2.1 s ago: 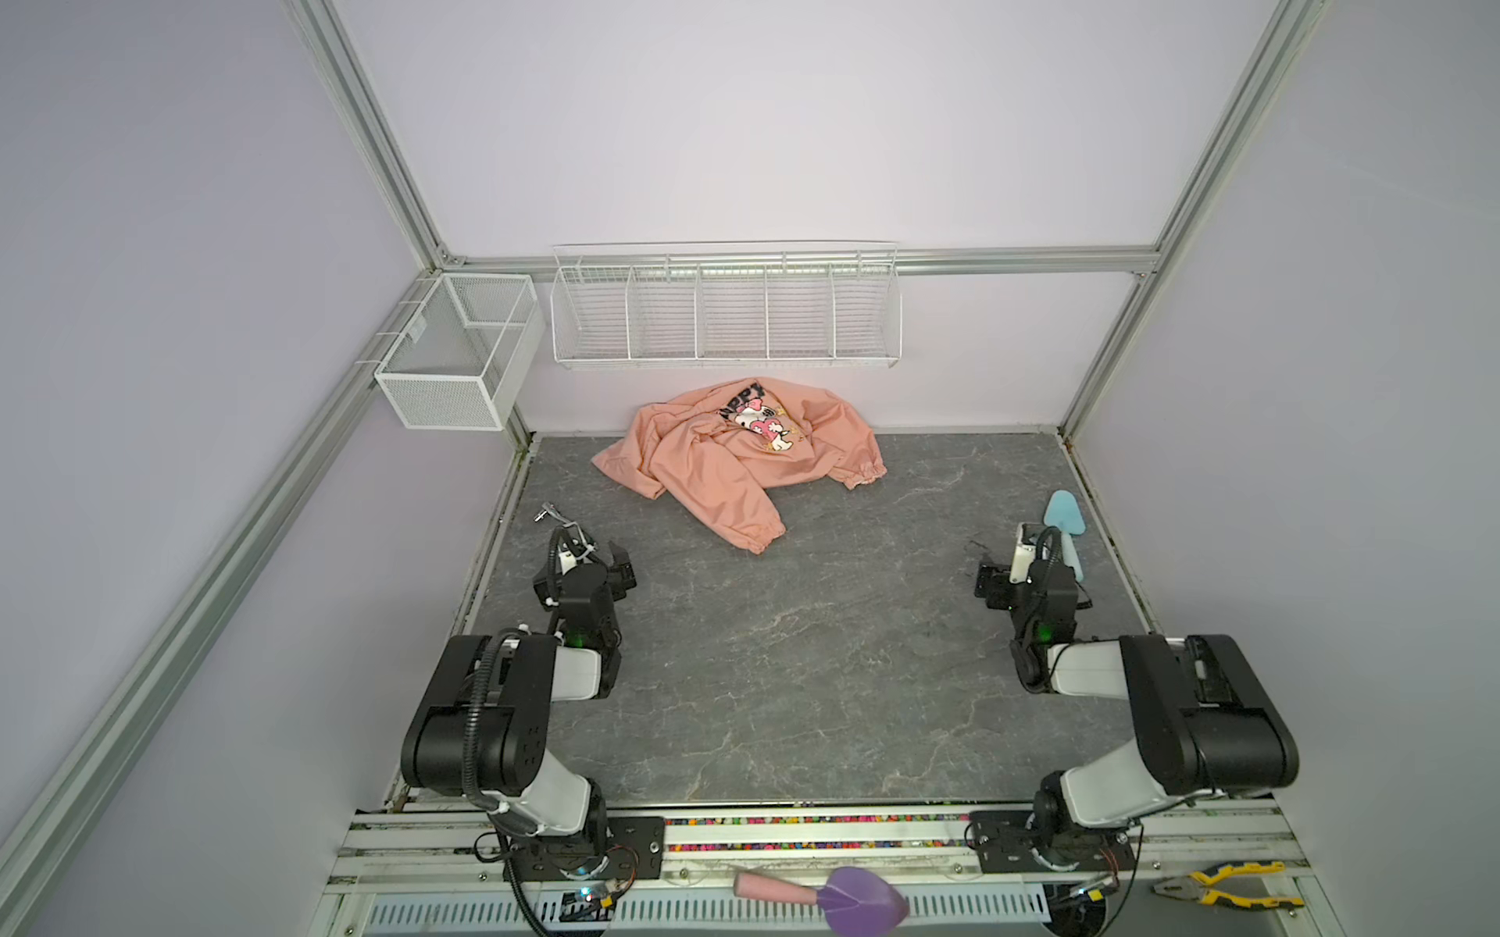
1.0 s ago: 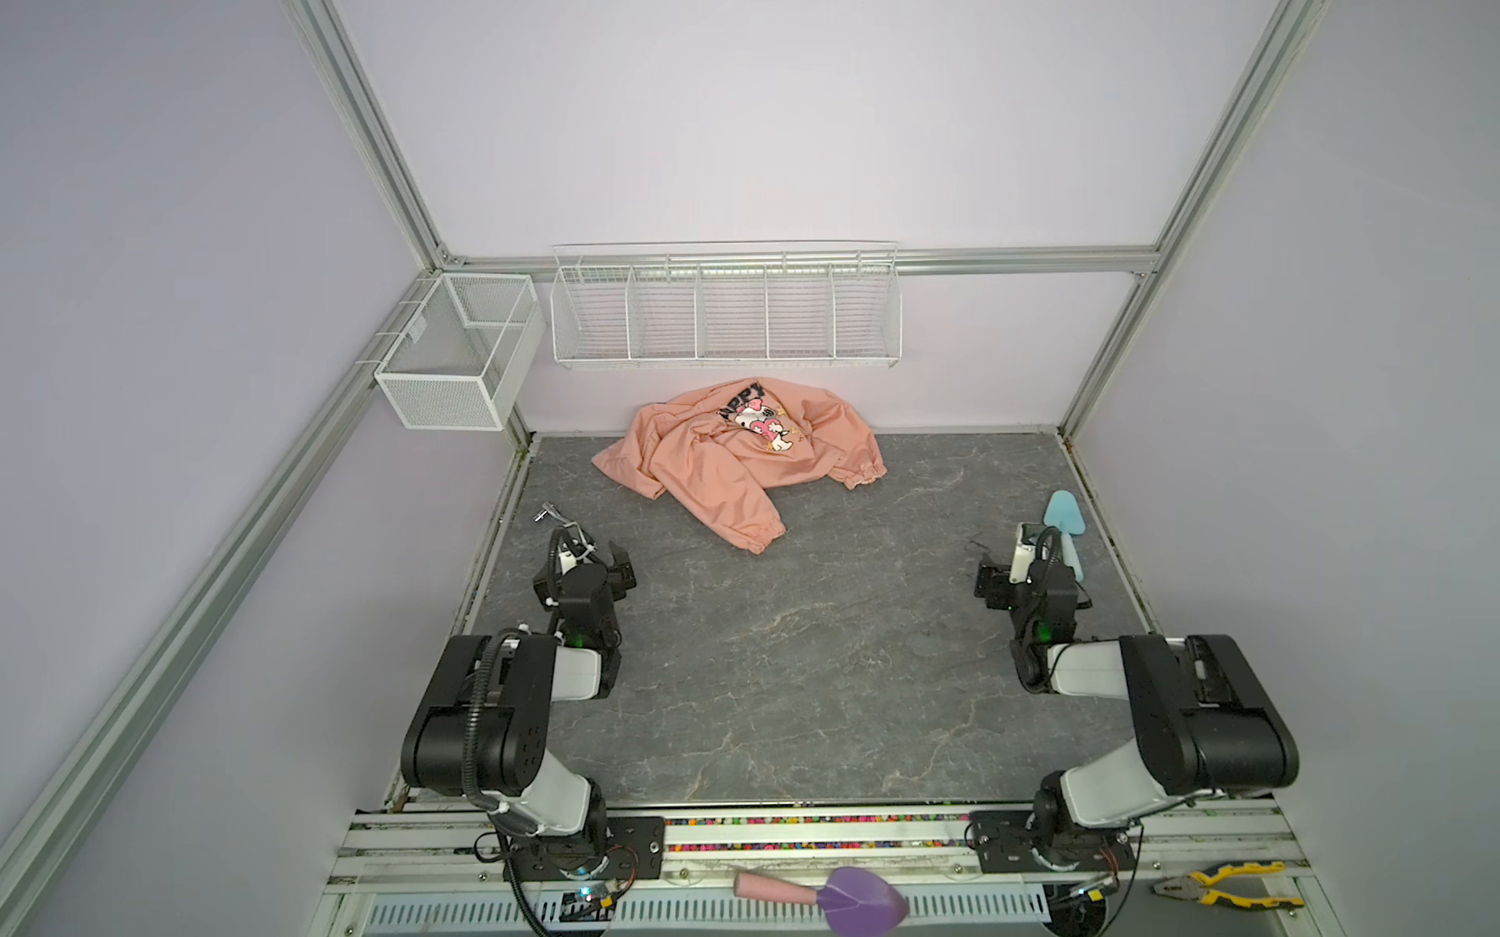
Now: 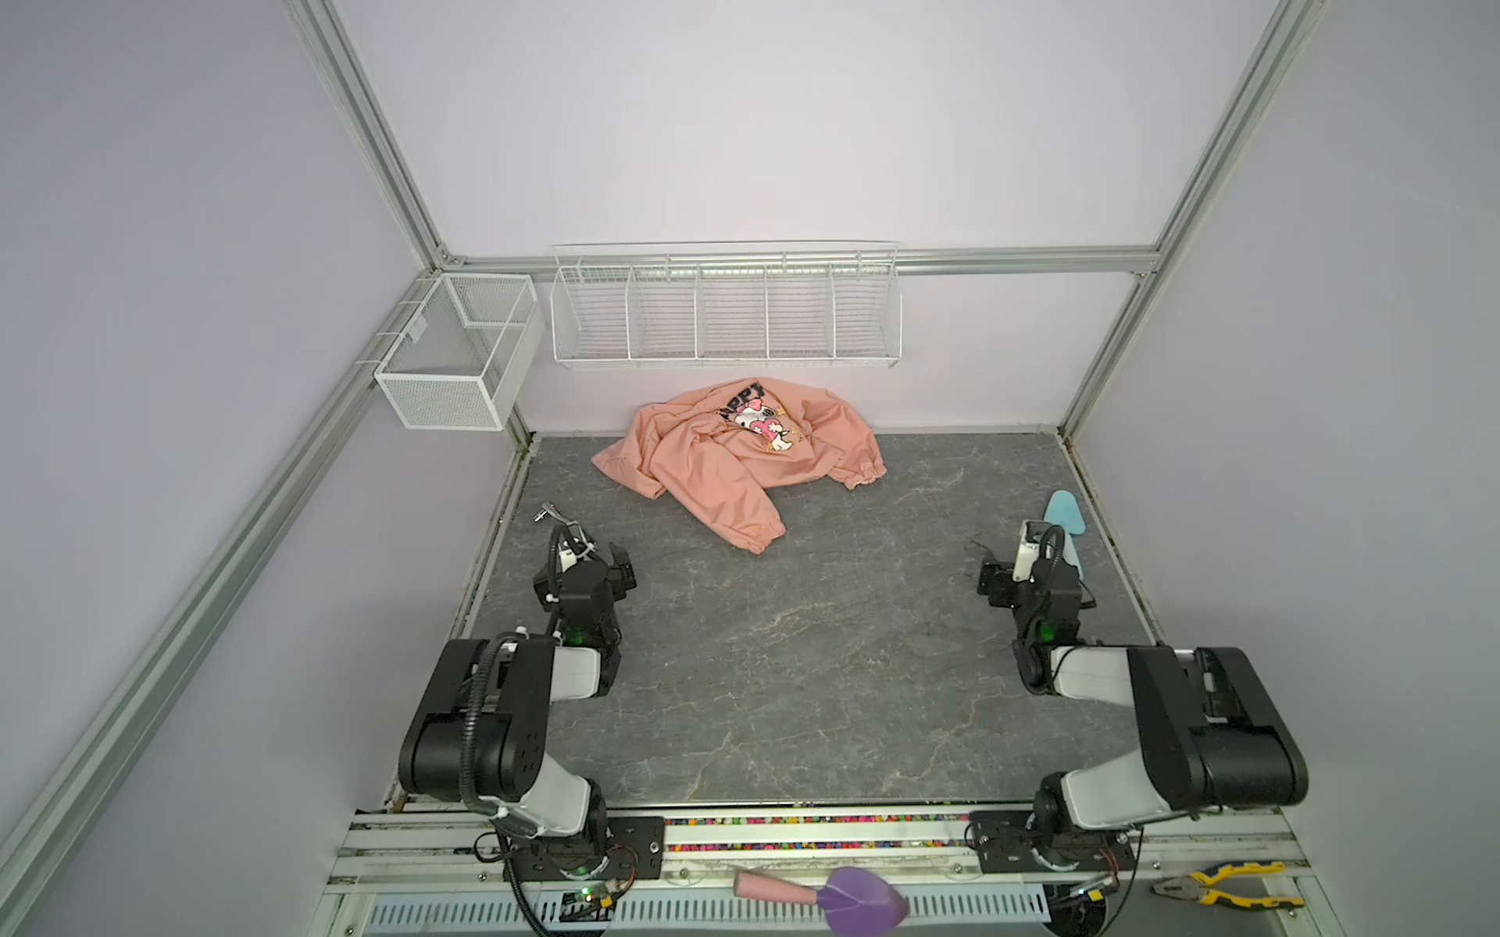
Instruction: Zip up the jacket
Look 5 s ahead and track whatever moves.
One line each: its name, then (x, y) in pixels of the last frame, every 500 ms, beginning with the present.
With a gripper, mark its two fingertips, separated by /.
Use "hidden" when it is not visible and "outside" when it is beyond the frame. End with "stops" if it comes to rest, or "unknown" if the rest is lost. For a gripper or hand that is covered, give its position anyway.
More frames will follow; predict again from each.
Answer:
robot's left gripper: (551, 564)/(611, 546) (539, 514)/(602, 493) (538, 518)/(590, 479) (567, 530)/(606, 493) (618, 562)/(652, 529) (627, 600)/(659, 564) (627, 607)/(659, 571) (630, 618)/(662, 579) (634, 618)/(665, 581) (649, 608)/(682, 576) (641, 611)/(677, 578)
robot's right gripper: (990, 553)/(1041, 558) (1021, 490)/(1077, 502) (1065, 480)/(1122, 505) (953, 512)/(996, 523) (796, 513)/(837, 504) (734, 538)/(773, 517) (744, 535)/(778, 520) (768, 528)/(775, 526) (789, 520)/(790, 520) (829, 535)/(831, 535) (878, 540)/(889, 539)

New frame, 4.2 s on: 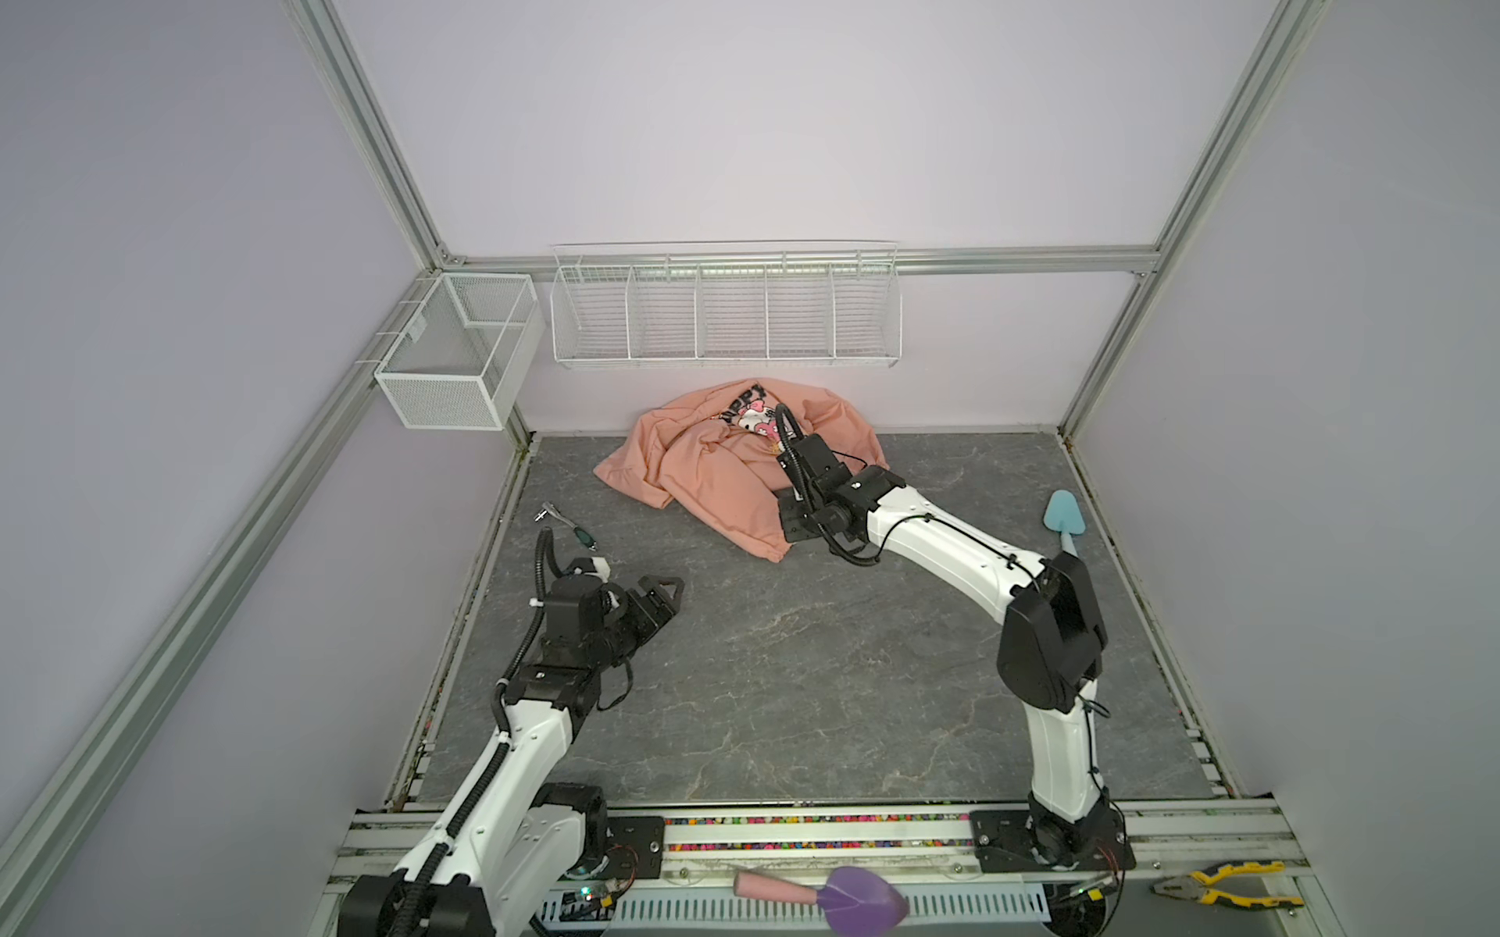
pink jacket: (743, 457) (743, 457) (743, 457) (743, 457) (743, 457) (745, 460) (761, 468) (780, 477) (793, 483) (803, 485) (806, 485)
robot's left gripper: (647, 618)/(679, 583) (647, 605)/(680, 572) (635, 590)/(673, 557) (615, 589)/(650, 552) (618, 599)/(652, 563) (624, 594)/(656, 556) (642, 583)/(675, 548) (641, 589)/(675, 556) (639, 568)/(668, 540) (656, 539)/(659, 536) (657, 455)/(661, 453)
robot's right gripper: (800, 517)/(801, 516) (861, 540)/(862, 540) (836, 529)/(862, 524) (749, 533)/(782, 517) (755, 546)/(760, 543) (793, 503)/(794, 502) (900, 507)/(902, 506) (970, 510)/(971, 510) (1000, 534)/(1002, 534) (993, 541)/(995, 541) (986, 498)/(988, 498)

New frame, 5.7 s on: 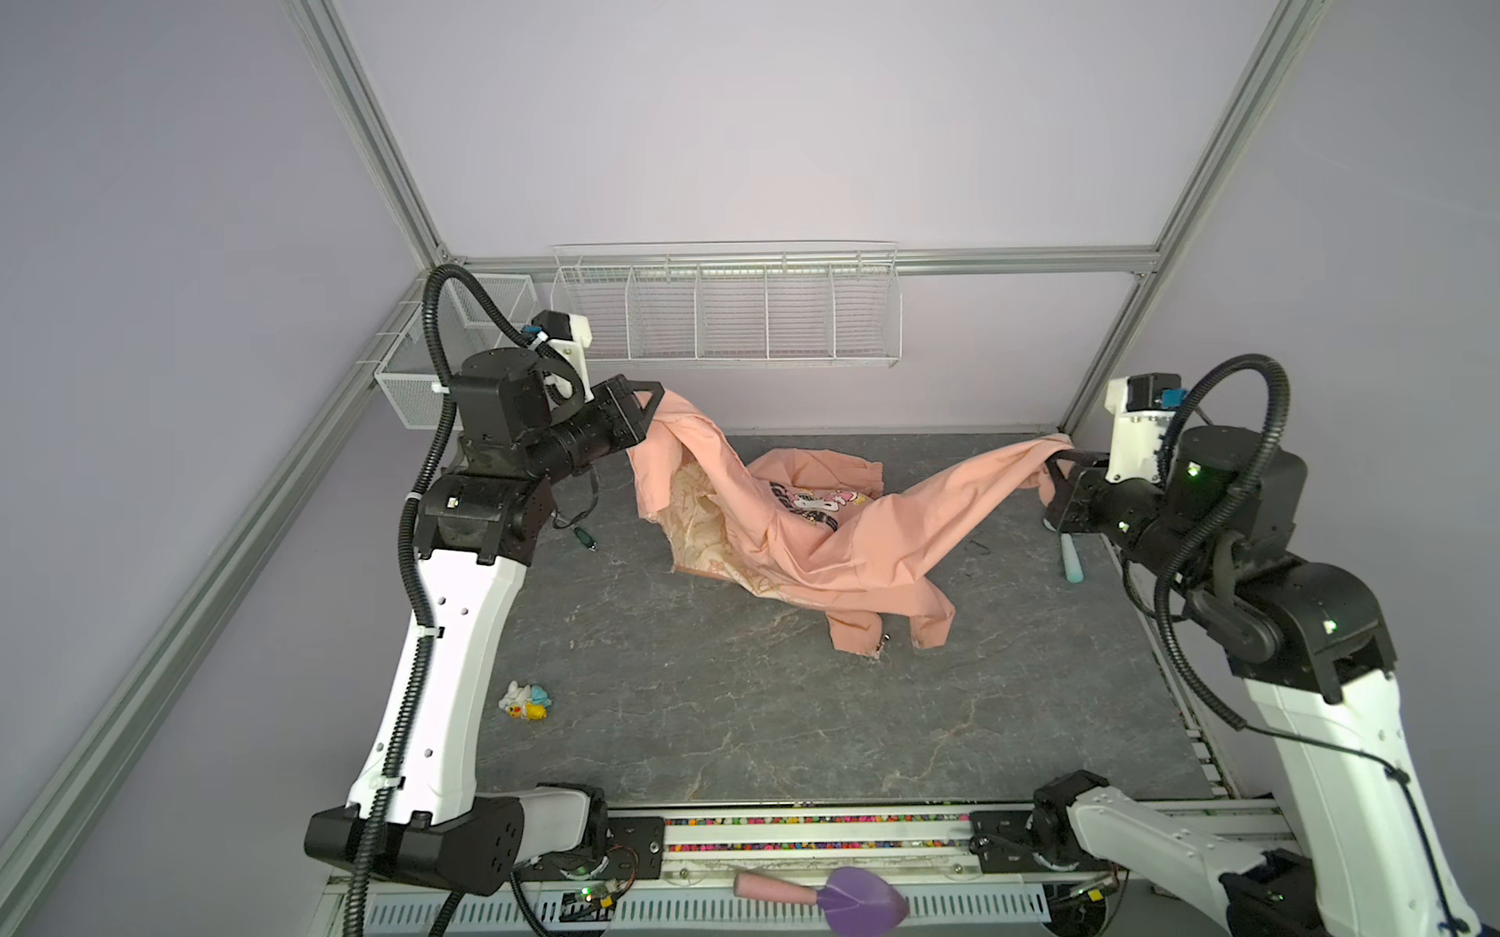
pink jacket: (818, 527) (820, 555) (802, 581) (820, 594) (826, 598) (827, 600) (827, 600) (827, 600) (827, 597) (819, 588) (832, 593)
robot's left gripper: (658, 390)/(661, 388) (647, 341)/(649, 340) (705, 378)/(708, 377) (753, 461)/(756, 460) (733, 472)/(760, 459) (697, 548)/(730, 532) (715, 589)/(743, 572) (748, 559)/(751, 557) (769, 492)/(772, 491) (805, 437)/(808, 436) (836, 455)/(846, 451)
robot's right gripper: (1050, 453)/(1052, 453) (1108, 446)/(1110, 446) (1016, 482)/(1017, 482) (1009, 525)/(1010, 526) (1024, 532)/(1039, 542) (1007, 514)/(1041, 534) (944, 627)/(986, 639) (931, 651)/(973, 662) (941, 649)/(943, 649) (943, 632)/(944, 632) (938, 665)/(952, 668)

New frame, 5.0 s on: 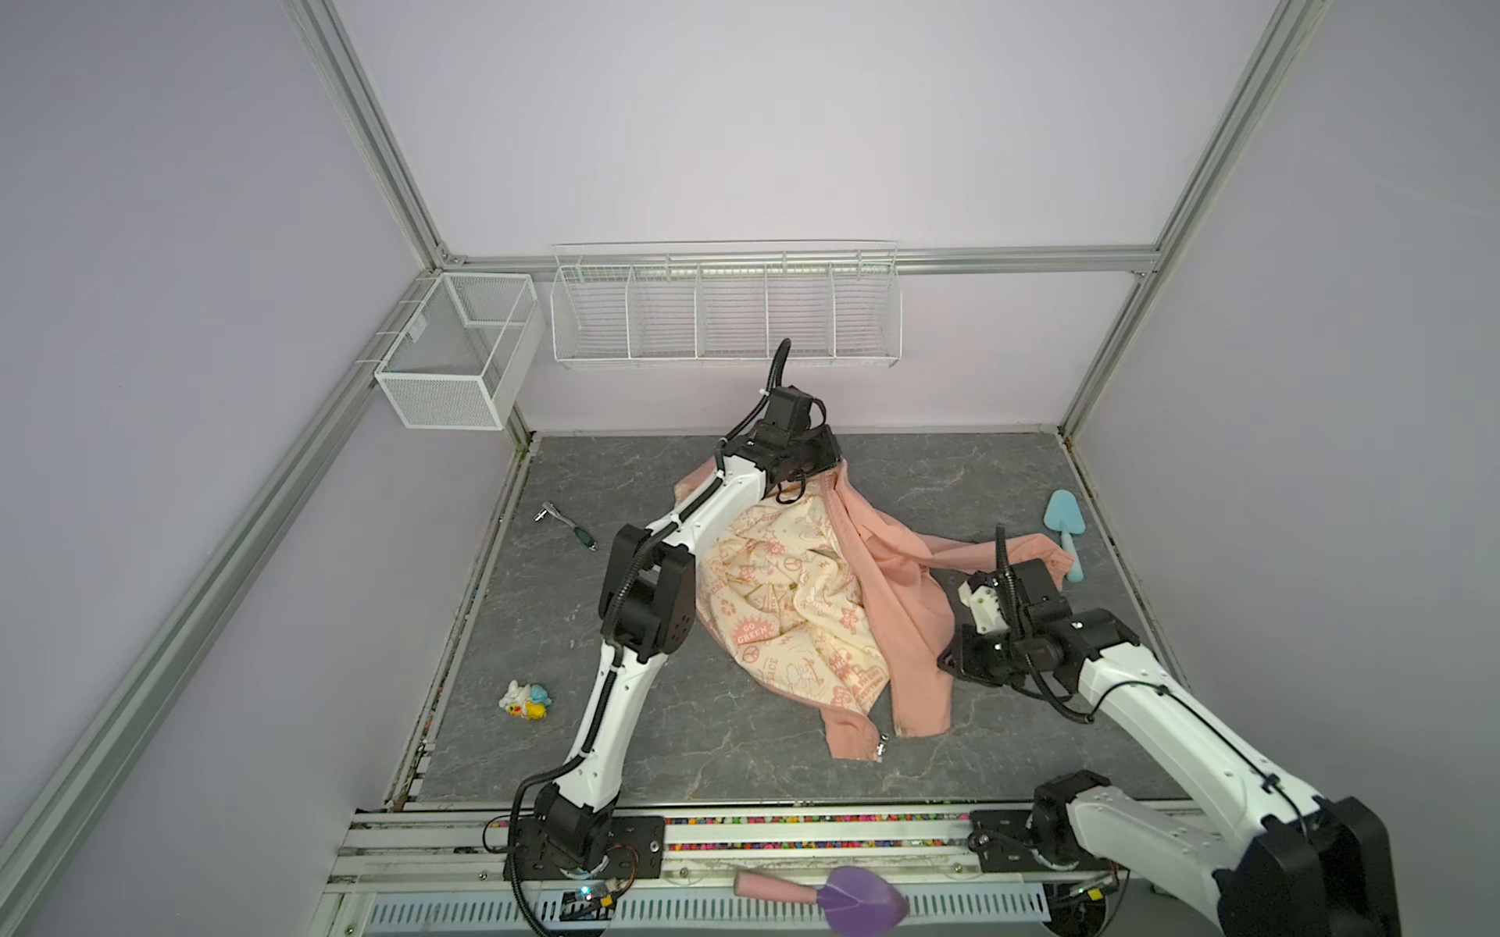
pink jacket: (832, 593) (832, 590) (830, 586) (830, 586) (830, 586) (830, 586) (830, 586) (824, 585) (811, 583) (795, 583) (794, 583)
robot's left gripper: (837, 453)/(844, 450) (798, 489)/(824, 477) (718, 521)/(747, 504) (647, 597)/(671, 569) (660, 596)/(677, 568) (673, 574)/(679, 566) (671, 551)/(673, 549) (665, 527)/(666, 525) (632, 492)/(634, 489) (614, 462)/(616, 459) (671, 458)/(674, 456)
robot's right gripper: (940, 663)/(949, 666) (934, 651)/(968, 657) (910, 649)/(948, 646) (848, 681)/(885, 662) (834, 696)/(871, 676) (845, 705)/(879, 685) (826, 728)/(857, 700) (842, 702)/(845, 700) (784, 711)/(785, 710) (758, 699)/(759, 698) (766, 698)/(767, 697)

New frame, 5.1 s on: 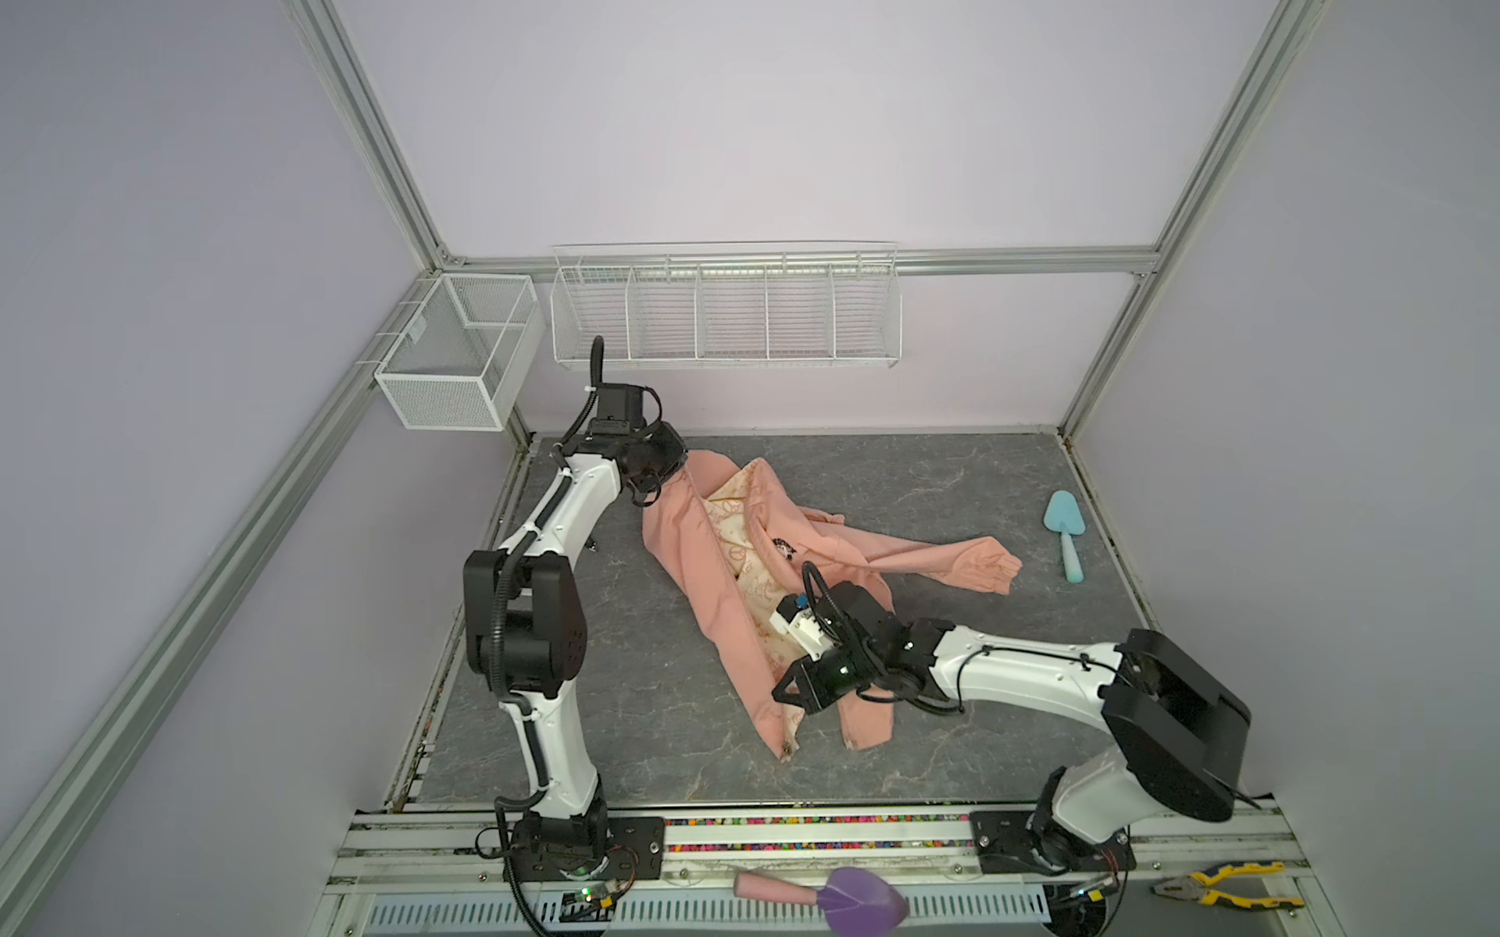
robot's left gripper: (683, 458)/(686, 455) (725, 468)/(736, 456) (715, 481)/(737, 459) (681, 490)/(708, 468) (671, 576)/(698, 552) (678, 595)/(700, 568) (709, 586)/(711, 584) (684, 547)/(686, 545) (668, 535)/(683, 523) (668, 538)/(694, 523) (705, 558)/(727, 544)
robot's right gripper: (774, 697)/(775, 696) (806, 694)/(810, 693) (815, 682)/(842, 673) (851, 616)/(899, 604) (847, 566)/(895, 559) (802, 546)/(839, 537) (833, 524)/(836, 524) (866, 500)/(867, 500) (868, 483)/(873, 484) (874, 486)/(904, 492) (809, 590)/(835, 587)

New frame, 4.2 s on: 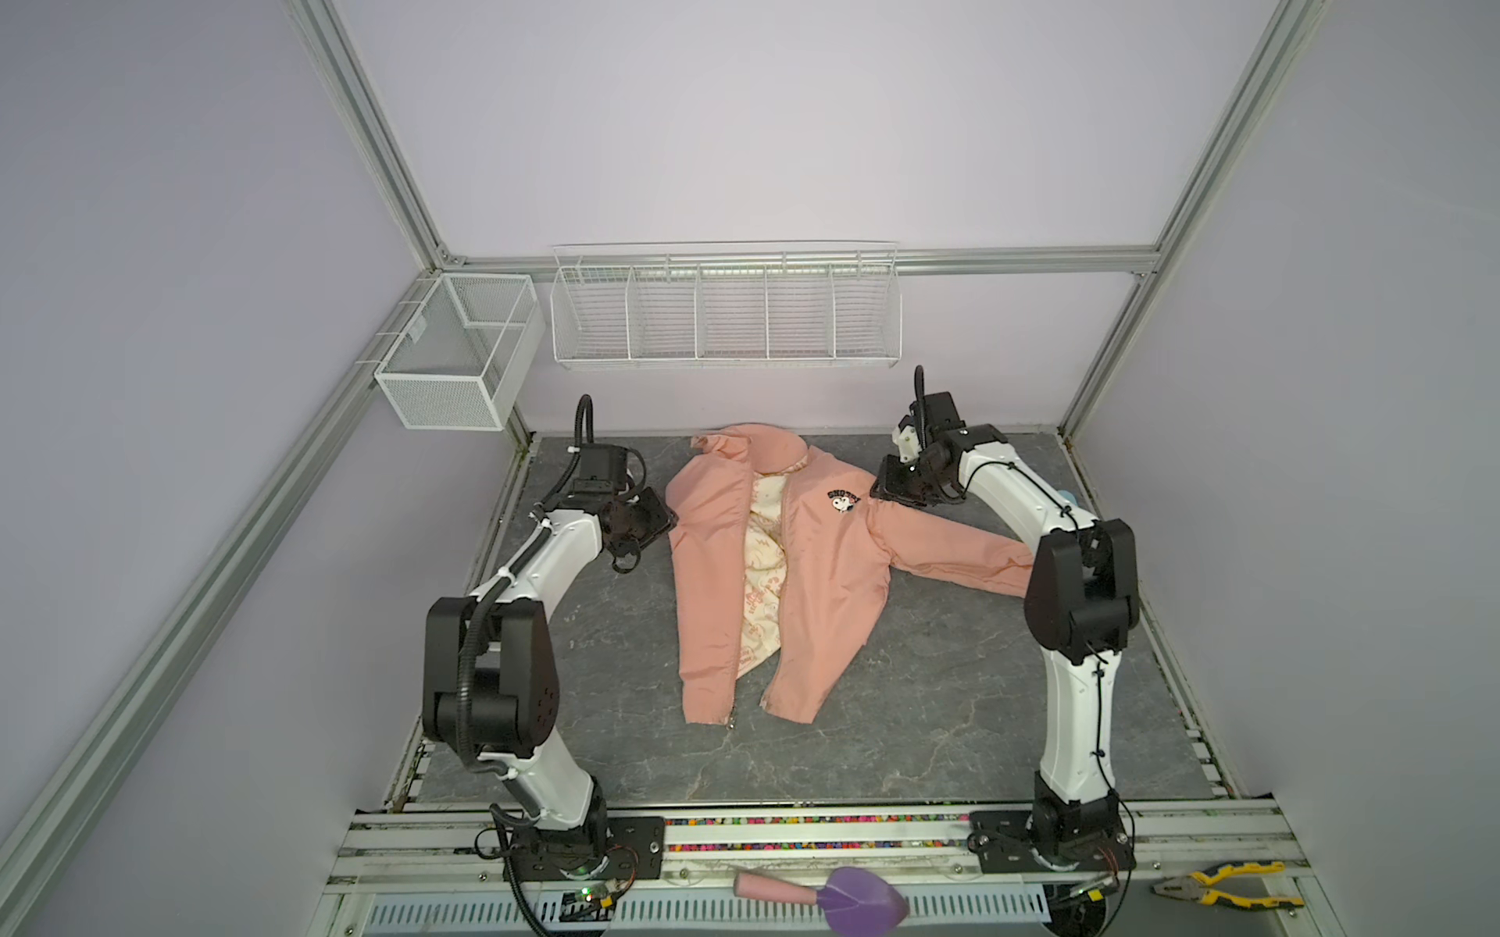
robot's left gripper: (657, 533)/(678, 518) (700, 554)/(726, 540) (696, 585)/(719, 570) (712, 637)/(738, 623) (754, 684)/(779, 673) (774, 689)/(791, 681) (791, 683)/(799, 678) (781, 670)/(784, 669) (777, 654)/(779, 653) (768, 650)/(771, 649) (772, 627)/(775, 626)
robot's right gripper: (872, 493)/(889, 497) (867, 496)/(898, 499) (793, 625)/(816, 622) (816, 658)/(831, 656) (822, 654)/(831, 654) (821, 655)/(831, 654) (822, 654)/(832, 653) (820, 639)/(846, 640) (824, 668)/(857, 677) (824, 654)/(840, 660) (844, 596)/(846, 596)

